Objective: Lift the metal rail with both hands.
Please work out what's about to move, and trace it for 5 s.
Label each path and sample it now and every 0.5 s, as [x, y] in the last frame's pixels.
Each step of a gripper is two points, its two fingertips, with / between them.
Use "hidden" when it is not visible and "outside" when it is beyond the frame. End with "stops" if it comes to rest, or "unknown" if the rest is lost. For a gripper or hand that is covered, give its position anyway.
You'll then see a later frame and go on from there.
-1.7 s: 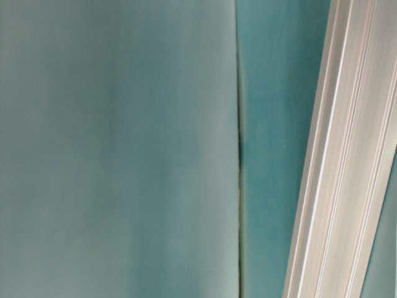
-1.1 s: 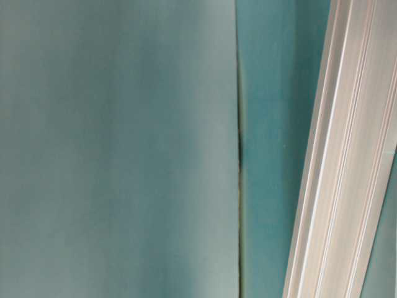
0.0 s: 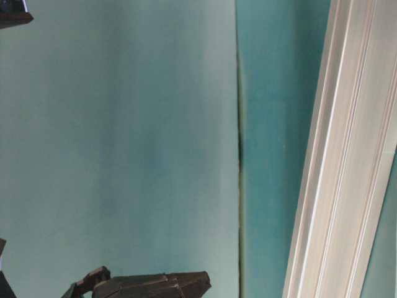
silver metal rail: [351, 151] [351, 151] [351, 151] [351, 151] [351, 151] [351, 151] [351, 151] [350, 150] [349, 152] [238, 150] [117, 143]
left gripper: [209, 279]/[214, 297] [208, 273]/[223, 297] [240, 271]/[265, 297] [276, 270]/[308, 297] [293, 271]/[329, 297] [305, 275]/[344, 297] [307, 278]/[343, 297] [314, 281]/[346, 297] [314, 285]/[344, 297] [216, 289]/[246, 297] [114, 294]/[140, 297]

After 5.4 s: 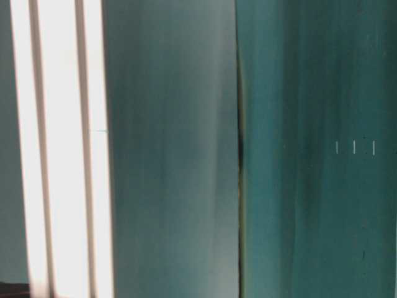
silver metal rail: [64, 132] [18, 113] [0, 108] [6, 115] [61, 125] [175, 136] [265, 147] [309, 153] [332, 154] [344, 154] [350, 151]

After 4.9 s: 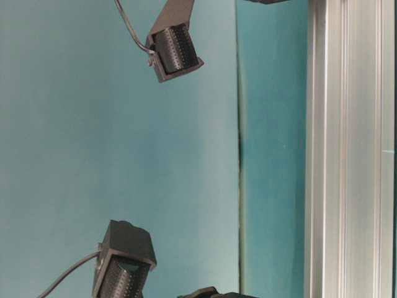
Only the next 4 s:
left gripper: outside outside outside [288, 296]/[322, 297] [206, 292]/[231, 297] [93, 291]/[99, 297] outside outside outside
right gripper: outside outside outside [297, 12]/[327, 0] [220, 39]/[240, 0] [116, 22]/[121, 0] outside outside outside

